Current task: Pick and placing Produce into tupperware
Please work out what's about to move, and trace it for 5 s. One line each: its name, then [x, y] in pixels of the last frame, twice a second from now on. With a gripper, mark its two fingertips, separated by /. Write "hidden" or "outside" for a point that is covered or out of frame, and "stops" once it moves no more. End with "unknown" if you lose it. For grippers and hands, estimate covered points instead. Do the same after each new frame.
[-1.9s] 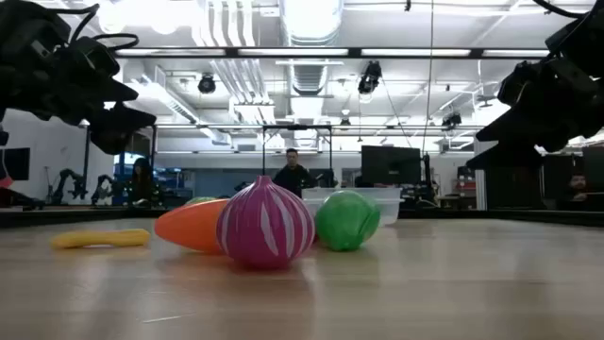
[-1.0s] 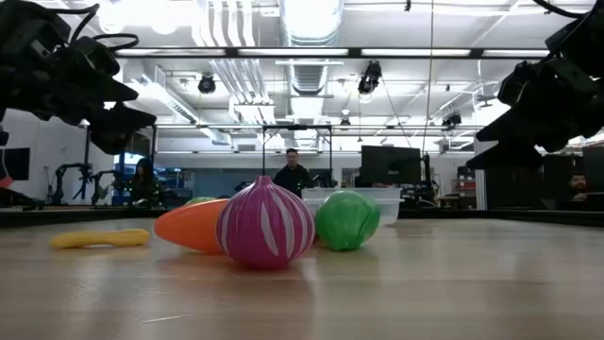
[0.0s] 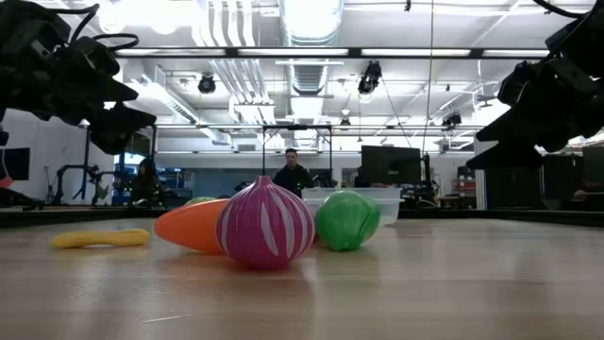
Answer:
robot's right gripper: [474, 143]/[467, 168] [474, 143]/[467, 168] [474, 142]/[467, 169] [462, 15]/[446, 63] outside outside/[432, 13] outside/[388, 30] [400, 81]/[424, 97] [394, 65]/[429, 94] [357, 147]/[426, 167] [324, 205]/[398, 214]

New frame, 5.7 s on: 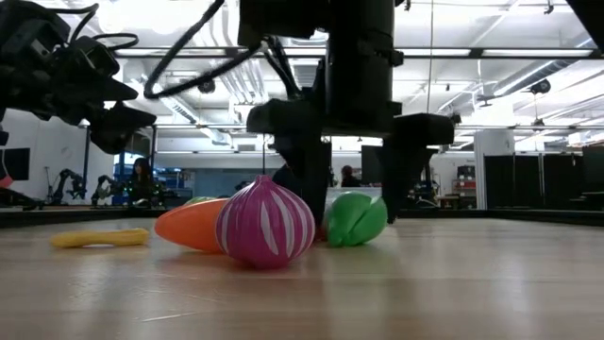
green toy cabbage: [355, 219] [360, 219] [362, 219] [361, 219] [360, 218] [359, 216] [385, 216] [371, 216] stops
robot's right gripper: [321, 226]/[389, 219] [323, 225]/[397, 219] [332, 241]/[399, 234] [333, 239]/[400, 231] [329, 235]/[394, 229] [333, 232]/[380, 228] [347, 168]/[389, 165] [352, 169]/[409, 167] [319, 205]/[396, 205] [336, 233]/[412, 225] [343, 237]/[401, 231]

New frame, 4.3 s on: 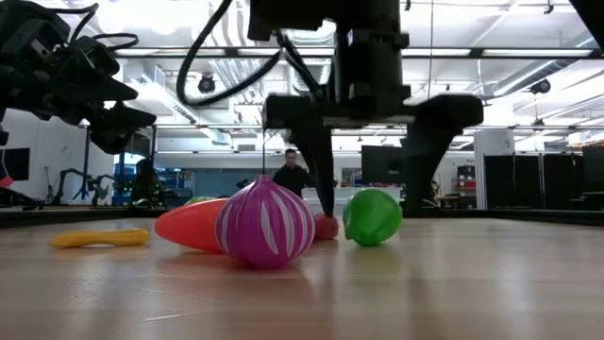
green toy cabbage: [372, 217] [372, 217] [370, 208] [367, 190] [364, 159] [364, 121] [367, 156] [378, 196] [382, 205] stops
robot's right gripper: [332, 217]/[409, 212] [340, 241]/[409, 232] [343, 236]/[394, 229] [339, 227]/[386, 223] [341, 163]/[382, 163] [346, 111]/[374, 113] [355, 173]/[377, 167] [366, 194]/[390, 183] [334, 158]/[364, 158] [289, 144]/[316, 152] [294, 146]/[322, 153]

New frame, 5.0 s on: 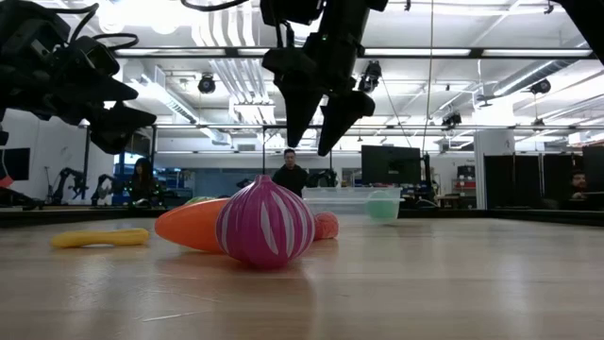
small red toy fruit: hidden hidden hidden hidden hidden hidden hidden hidden hidden [362, 181] [381, 209]
robot's right gripper: [294, 146]/[322, 154] [298, 169]/[309, 172] [272, 193]/[282, 192] [267, 217]/[278, 214] [260, 215]/[270, 212] [265, 223]/[275, 220] [267, 224]/[274, 222] [258, 203]/[264, 203] [291, 160]/[298, 161] [359, 187]/[368, 187] [362, 191]/[382, 188]

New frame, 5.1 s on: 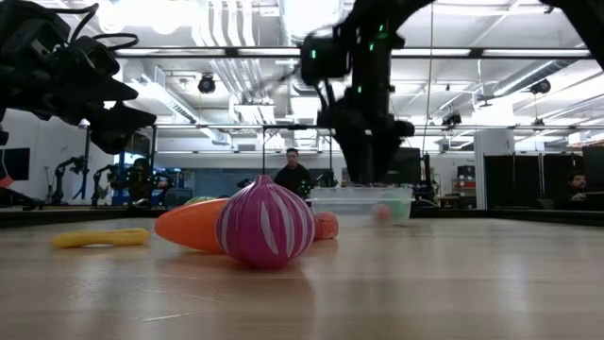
small red toy fruit: [382, 213] [382, 213] [382, 213] [382, 213] [382, 213] [382, 213] [382, 213] [382, 213] [382, 213] [400, 214] [400, 214]
small red toy fruit: [325, 226] [325, 226] [325, 226] [325, 226] [325, 226] [325, 226] [327, 226] [358, 181] [381, 160] [371, 187] [364, 211]
clear plastic container: [361, 207] [361, 207] [361, 207] [361, 207] [361, 207] [361, 207] [361, 207] [361, 207] [361, 207] [376, 207] [376, 207]
robot's right gripper: [355, 180]/[376, 179] [353, 170]/[353, 174] [327, 199]/[329, 197] [328, 230]/[328, 222] [330, 236]/[330, 229] [323, 236]/[324, 230] [323, 234]/[324, 231] [335, 132]/[342, 134] [378, 167]/[386, 166] [366, 191]/[375, 190] [365, 182]/[377, 180]

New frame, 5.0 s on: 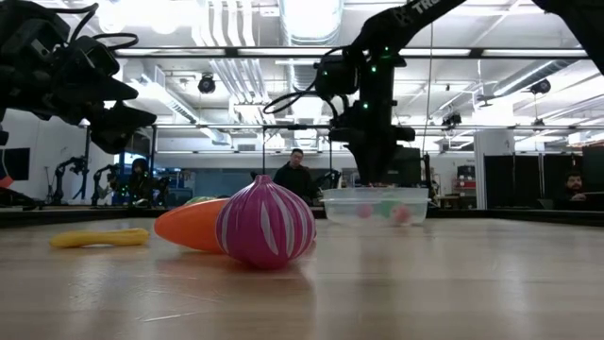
robot's left gripper: [150, 122]/[135, 103] [150, 122]/[135, 103] [150, 122]/[135, 103] [157, 102]/[141, 83] [160, 76]/[144, 54] [159, 73]/[146, 43] [160, 76]/[150, 45] [159, 81]/[149, 49] [177, 100]/[173, 73] [212, 38]/[206, 7] [197, 29]/outside
robot's right gripper: [365, 182]/[377, 180] [354, 161]/[356, 167] [317, 159]/[328, 167] [318, 149]/[330, 161] [309, 139]/[324, 158] [308, 140]/[322, 157] [266, 80]/[287, 100] [294, 12]/[312, 33] outside/[367, 13] [394, 82]/[406, 87] [404, 150]/[421, 152]

